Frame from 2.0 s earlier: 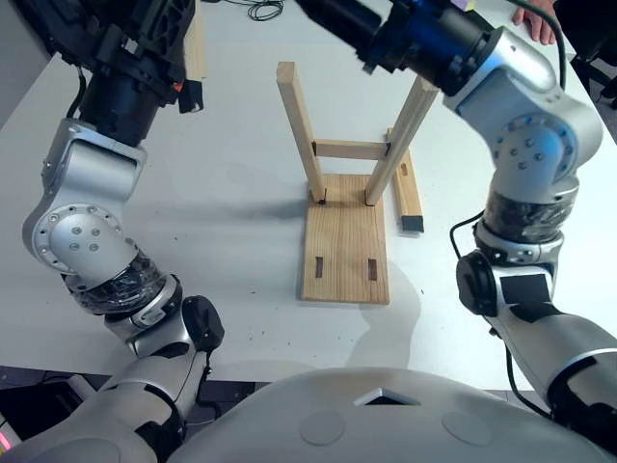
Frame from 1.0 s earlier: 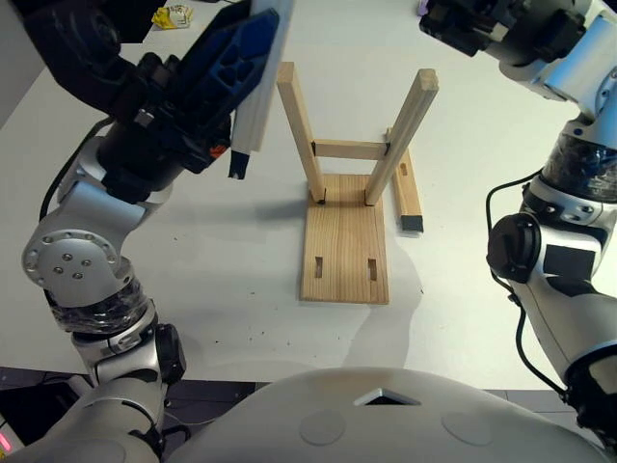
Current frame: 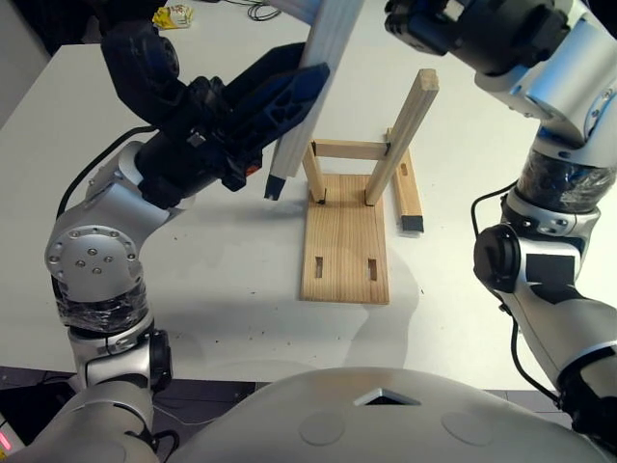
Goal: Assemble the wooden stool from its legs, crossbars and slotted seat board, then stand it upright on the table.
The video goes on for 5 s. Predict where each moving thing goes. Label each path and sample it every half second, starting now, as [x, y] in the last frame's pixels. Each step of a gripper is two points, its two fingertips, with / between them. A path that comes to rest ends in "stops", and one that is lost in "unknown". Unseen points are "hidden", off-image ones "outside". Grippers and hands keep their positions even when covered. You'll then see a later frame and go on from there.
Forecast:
wooden leg with crossbar: [317, 53] [322, 56] [370, 92] [385, 132] [378, 176] [372, 220] [376, 237] [385, 237] [386, 233] stops
left gripper: [312, 43]/[329, 67] [316, 56]/[331, 81] [245, 106]/[267, 130] [215, 138]/[241, 160] [213, 159]/[240, 177] [212, 181]/[239, 194] [209, 189]/[236, 200] [205, 190]/[233, 200] [204, 200]/[232, 209] [203, 211]/[232, 218] [202, 216]/[232, 223]
right gripper: [328, 0]/[313, 0] [330, 0]/[320, 0] [347, 34]/[344, 54] [352, 82]/[351, 112] [349, 139]/[348, 172] [345, 196]/[344, 232] [352, 219]/[350, 256] [363, 218]/[362, 255] [363, 214]/[362, 250] stops

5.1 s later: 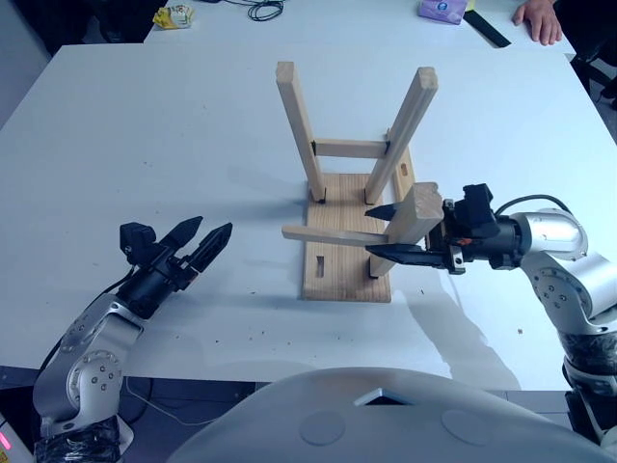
slotted wooden seat board: [346, 234] [347, 233] [343, 232] [340, 229] [336, 225] [331, 218] [334, 212] stops
wooden H-shaped leg frame: [352, 137] [356, 136] [356, 135] [351, 131] [347, 127] [338, 119] [339, 114] stops
wooden leg with crossbar: [388, 231] [401, 232] [399, 242] [394, 235] [389, 228] [383, 217] [386, 209] stops
left gripper: [202, 216]/[232, 223] [203, 216]/[233, 223] [205, 216]/[235, 222] [207, 212]/[237, 218] [209, 208]/[238, 214] [210, 199]/[240, 205] [202, 205]/[233, 207] [177, 195]/[209, 186] [162, 178]/[195, 163] [140, 142]/[175, 121] [118, 97]/[159, 72]
right gripper: [364, 213]/[364, 248] [377, 214]/[376, 248] [376, 225]/[373, 258] [371, 219]/[368, 251] [365, 212]/[363, 244] [361, 203]/[359, 233] [374, 200]/[370, 237] [423, 169]/[412, 210] [412, 168]/[427, 188] [389, 181]/[420, 183] [390, 184]/[416, 183]

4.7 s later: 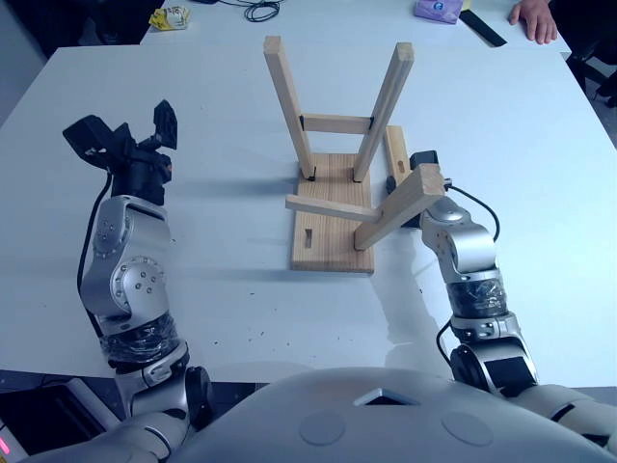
slotted wooden leg: [402, 177] [403, 177] [428, 171] [436, 145] [416, 88] [397, 31] [376, 32] [354, 47] [332, 63] [306, 95] [278, 132]
left gripper: [126, 123]/[164, 99] [112, 80]/[156, 54] [112, 55]/[160, 27] [136, 34]/[185, 10] [195, 19]/[243, 5] [253, 3]/[302, 1] [287, 4]/[326, 7] [314, 10]/[342, 15] [342, 15]/[357, 23] [327, 56]/[340, 70] [302, 106]/[314, 127]
right gripper: [389, 183]/[417, 183] [390, 184]/[415, 183] [417, 182]/[441, 181] [426, 153]/[445, 153] [408, 83]/[418, 88] [391, 14]/[391, 23] [379, 16]/[377, 35] [367, 36]/[365, 66] [356, 57]/[354, 98] outside outside

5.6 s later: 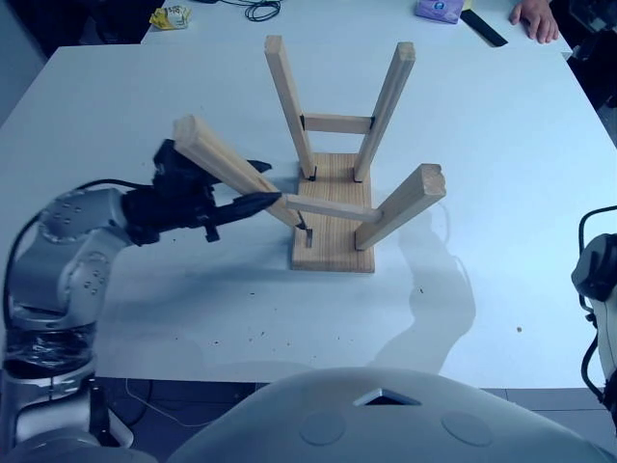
slotted wooden seat board: [335, 211] [335, 214] [335, 216] [331, 219] [334, 220] [331, 220] [324, 220] [319, 211] [315, 200] [311, 189] [309, 180]
wooden H-shaped leg frame: [339, 113] [337, 115] [335, 118] [334, 121] [334, 121] [330, 122] [323, 122] [311, 114] [299, 103] [290, 92] [287, 84]
wooden leg with crossbar: [388, 207] [391, 211] [394, 214] [386, 220] [392, 219] [388, 220] [378, 221] [371, 204] [365, 183] [360, 165] [357, 153]
slotted wooden leg: [245, 176] [256, 195] [267, 213] [246, 196] [255, 211] [259, 215] [254, 213] [253, 205] [252, 196] [253, 184] [257, 168]
left gripper: [272, 166]/[282, 195] [282, 183]/[293, 213] [292, 200]/[303, 230] [276, 186]/[284, 214] [283, 201]/[290, 230] [290, 207]/[293, 236] [289, 209]/[287, 238] [284, 200]/[285, 229] [279, 189]/[284, 217] [276, 176]/[284, 203] [278, 163]/[287, 187]
right gripper: outside outside [501, 0]/[492, 0] [492, 0]/[482, 0] [489, 0]/[481, 0] [480, 0]/[476, 0] [469, 0]/[470, 0] [438, 0]/[439, 0] [403, 0]/[402, 0] [376, 0]/[374, 1] [355, 23]/[353, 26]

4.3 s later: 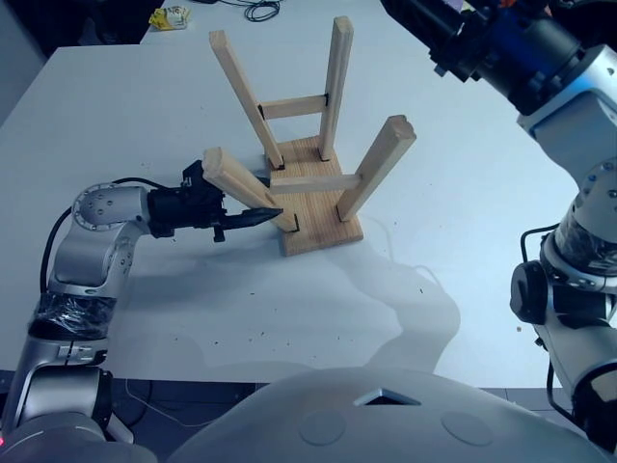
slotted wooden seat board: [312, 194] [310, 183] [309, 180] [310, 176] [311, 174] [314, 172] [317, 169] [318, 171] [319, 172] [318, 171] [314, 172]
wooden H-shaped leg frame: [291, 96] [288, 86] [287, 84] [286, 80] [287, 79] [293, 75] [301, 73] [300, 75] [299, 76] [296, 76] [283, 77]
wooden leg with crossbar: [362, 171] [357, 156] [358, 152] [359, 148] [360, 145] [365, 141] [371, 138] [371, 140] [369, 141] [366, 139] [362, 133]
slotted wooden leg: [252, 191] [256, 173] [258, 165] [260, 158] [262, 154] [267, 150] [274, 143] [275, 146] [274, 149] [272, 151] [269, 160]
left gripper: [276, 182]/[283, 210] [277, 167]/[286, 192] [280, 160]/[287, 185] [281, 153]/[288, 177] [283, 150]/[290, 174] [288, 146]/[294, 170] [295, 143]/[299, 165] [296, 145]/[301, 167] [295, 147]/[300, 170] [294, 147]/[299, 170] [282, 158]/[292, 181]
right gripper: [382, 0]/[380, 0] [367, 0]/[365, 2] [327, 92]/[325, 95] [325, 103]/[323, 107] [307, 65]/[304, 68] [312, 28]/[310, 29] [309, 139]/[307, 142] [310, 124]/[308, 128] [297, 81]/[295, 85] [294, 103]/[292, 107] outside

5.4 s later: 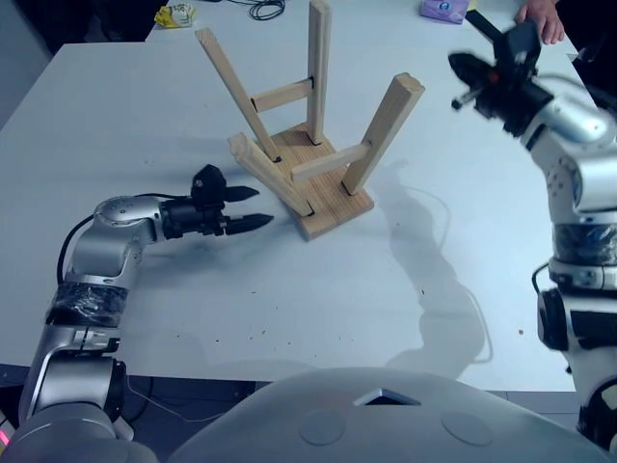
slotted wooden seat board: [313, 179] [313, 179] [313, 179] [313, 179] [313, 179] [313, 179] [314, 178] [317, 174] [320, 169] [320, 165] [319, 160]
wooden H-shaped leg frame: [280, 86] [280, 86] [280, 86] [280, 86] [280, 86] [280, 86] [280, 84] [282, 81] [283, 78] [283, 74] [281, 69]
wooden leg with crossbar: [371, 138] [371, 138] [371, 138] [371, 138] [371, 138] [371, 138] [372, 136] [376, 131] [379, 126] [378, 120] [376, 114]
slotted wooden leg: [272, 176] [277, 174] [279, 180] [281, 186] [281, 187] [280, 186] [281, 183] [286, 176] [291, 169] [293, 163] [292, 157]
left gripper: [259, 192]/[274, 217] [243, 169]/[273, 181] [253, 175]/[282, 196] [262, 181]/[292, 211] [275, 185]/[306, 218] [284, 177]/[311, 207] [291, 173]/[313, 200] [296, 169]/[315, 193] [302, 165]/[318, 186] [304, 160]/[319, 179] [302, 154]/[318, 173]
right gripper: [450, 54]/[448, 58] [453, 68]/[450, 72] [452, 37]/[449, 39] [451, 6]/[448, 7] [400, 21]/[398, 24] [341, 79]/[339, 83] [320, 119]/[318, 123] [321, 122]/[319, 126] [322, 125]/[320, 129] [332, 148]/[331, 152] [348, 185]/[347, 189]

